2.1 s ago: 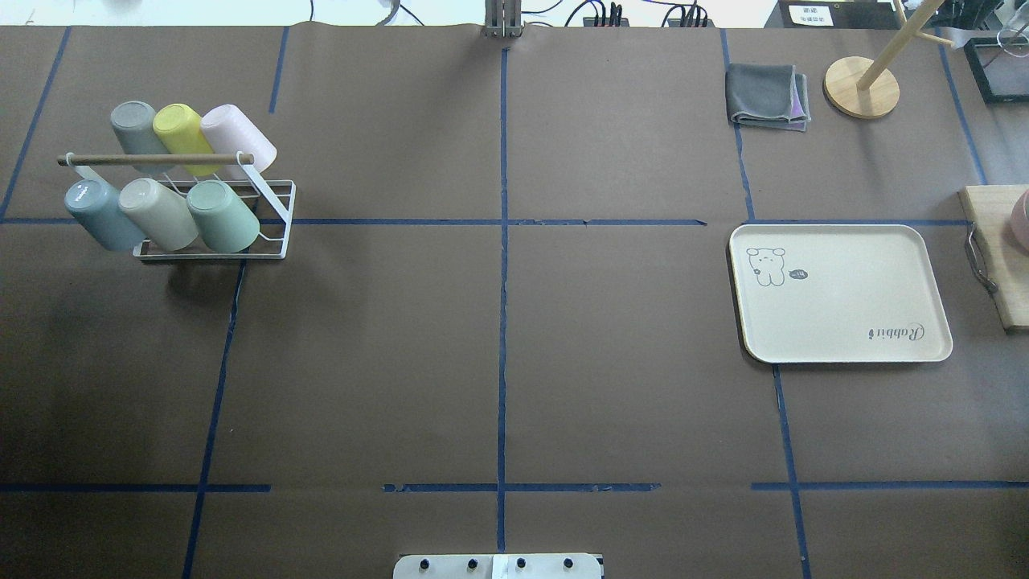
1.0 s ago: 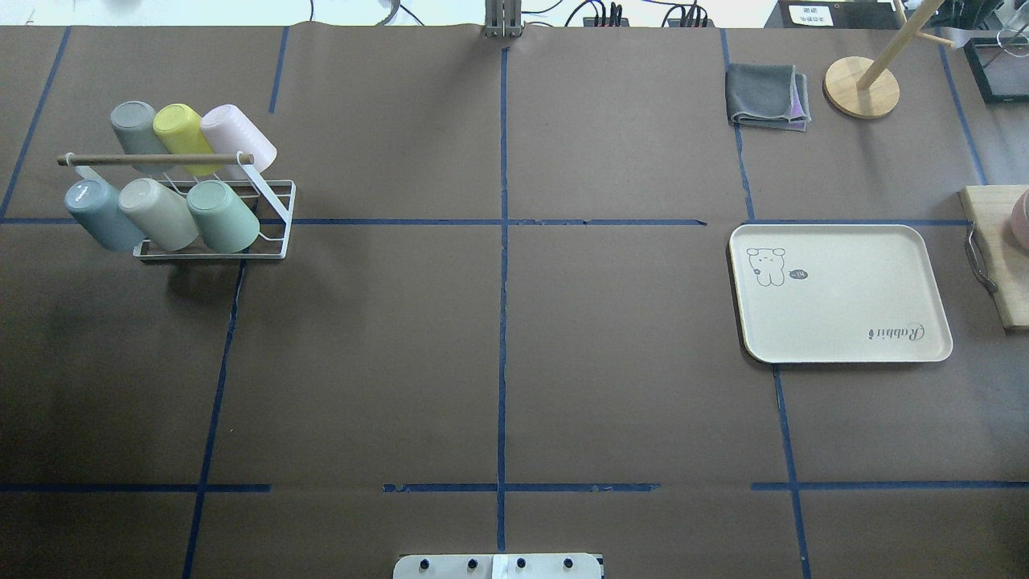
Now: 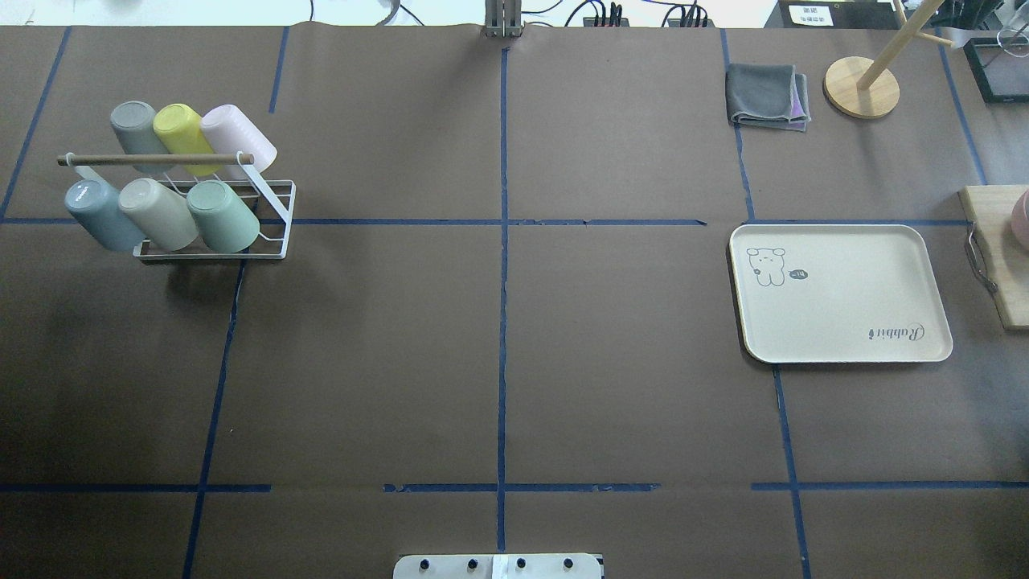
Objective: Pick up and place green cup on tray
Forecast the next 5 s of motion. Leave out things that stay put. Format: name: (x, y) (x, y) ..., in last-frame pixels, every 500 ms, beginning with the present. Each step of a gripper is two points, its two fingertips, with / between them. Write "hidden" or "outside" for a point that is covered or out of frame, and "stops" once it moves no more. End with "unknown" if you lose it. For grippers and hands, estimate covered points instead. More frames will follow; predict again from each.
cream rabbit tray: (839, 293) (839, 293) (839, 293) (839, 293) (839, 293) (839, 293) (840, 292) (835, 286) (830, 268) (794, 221) (713, 193)
robot's right gripper: outside (983, 253)/outside (947, 281)/(1001, 283) (924, 294)/(974, 295) (920, 296)/(960, 296) (924, 297)/(951, 297) (936, 297)/(939, 297) (932, 288)/(935, 288) (935, 265)/(938, 266) (890, 225)/(892, 226) (775, 212)/(778, 213)

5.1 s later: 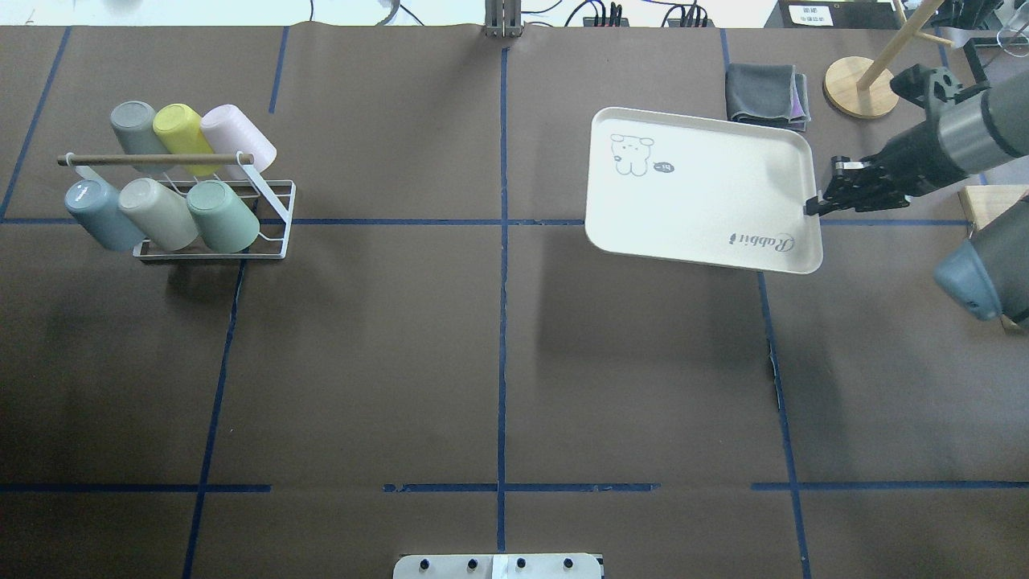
cream rabbit tray: (703, 190) (568, 235) (533, 264) (510, 288) (504, 296) (502, 300) stops
robot's right gripper: (760, 216)/(763, 217) (671, 251)/(674, 252) (637, 277)/(640, 277) (614, 298)/(617, 299) (606, 302)/(609, 303) (602, 301)/(611, 302) (590, 281)/(640, 290) (625, 234)/(683, 250) (682, 213)/(741, 229) (772, 196)/(831, 209) (833, 199)/(894, 205)

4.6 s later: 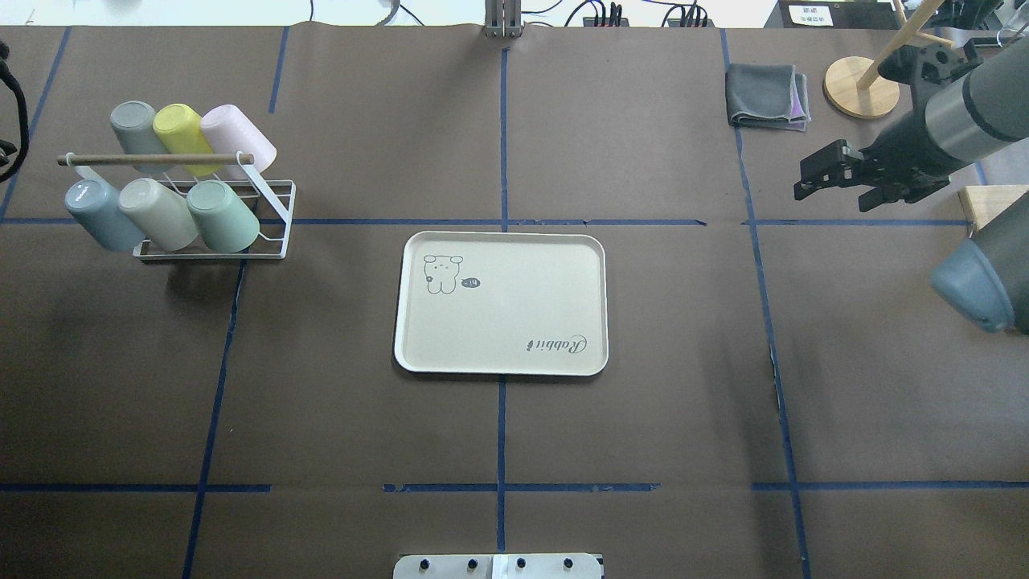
robot's left gripper: outside/(1, 149) (5, 87)/(18, 181) (95, 136)/(81, 210) (138, 142)/(116, 213) (165, 143)/(118, 209) (194, 180)/(142, 238) (222, 210)/(166, 259) (233, 218)/(177, 261) (249, 209)/(193, 248) (245, 186)/(189, 224) (250, 188)/(195, 224)
robot's right gripper: (800, 195)/(859, 205) (837, 202)/(898, 208) (844, 207)/(906, 213) (847, 209)/(909, 215) (849, 212)/(911, 218) (851, 214)/(912, 220) (858, 213)/(920, 216) (868, 210)/(931, 211) stops

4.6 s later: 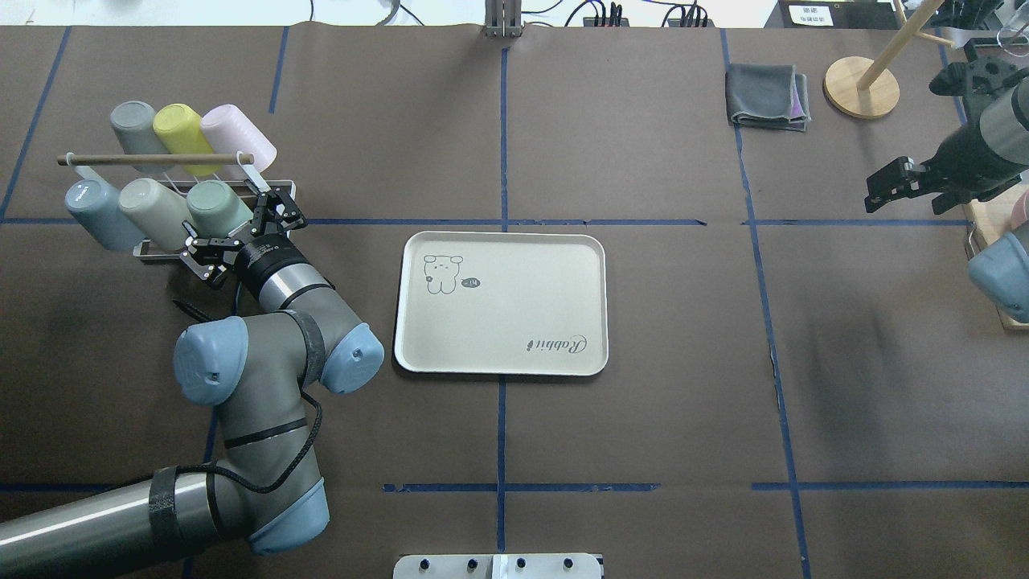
green cup: (223, 216) (223, 216) (223, 216) (223, 215) (223, 214) (223, 211) (220, 204) (212, 192) (200, 186) (183, 171) (159, 140)
robot's left gripper: (247, 185)/(191, 222) (250, 189)/(195, 224) (247, 186)/(191, 220) (241, 184)/(185, 219) (239, 185)/(185, 219) (231, 186)/(191, 211) (230, 176)/(189, 201) (224, 167)/(182, 192) (209, 158)/(165, 184) (202, 147)/(156, 173) (169, 107)/(119, 138)

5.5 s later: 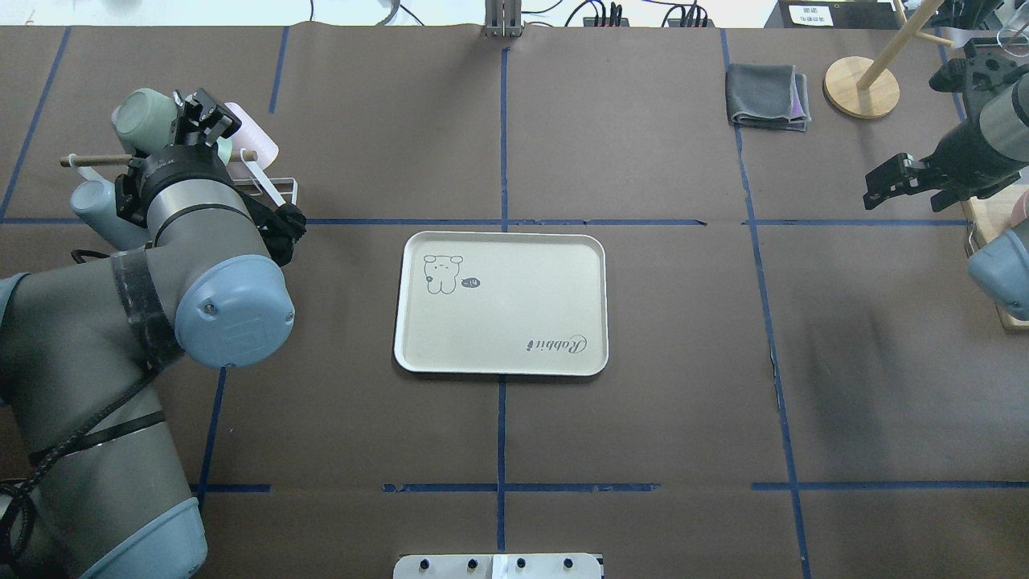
green cup: (167, 130) (213, 147) (308, 198) (395, 220) (432, 229) (455, 238) (473, 246) (480, 245) (487, 244) stops
robot's left gripper: (181, 100)/(142, 143) (227, 128)/(214, 180) (295, 178)/(307, 227) (372, 208)/(401, 245) (406, 228)/(442, 254) (434, 235)/(472, 255) (455, 244)/(494, 261) (466, 238)/(506, 254) (469, 237)/(509, 253) stops

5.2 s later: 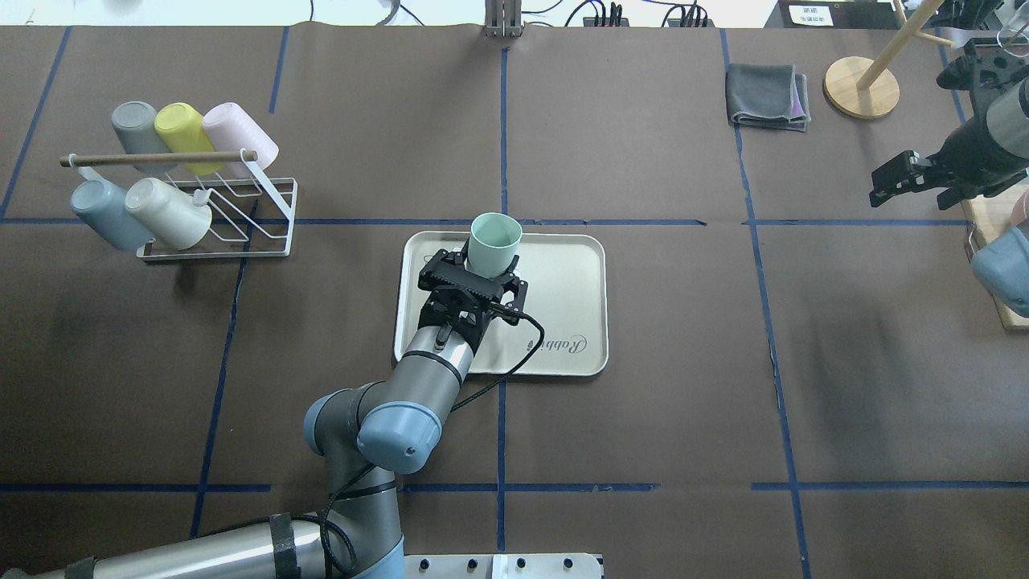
green cup: (494, 244) (488, 260) (488, 264) (489, 266) (490, 268) (492, 268) (494, 267) (495, 267) (494, 271) (492, 278) (490, 283)
robot's left gripper: (474, 243)/(513, 259) (469, 257)/(508, 271) (468, 263)/(507, 278) (470, 265)/(508, 280) (472, 264)/(511, 280) (475, 264)/(513, 280) (475, 263)/(516, 279) (475, 262)/(517, 279) (473, 263)/(517, 280) (473, 263)/(517, 280) (471, 264)/(524, 290)

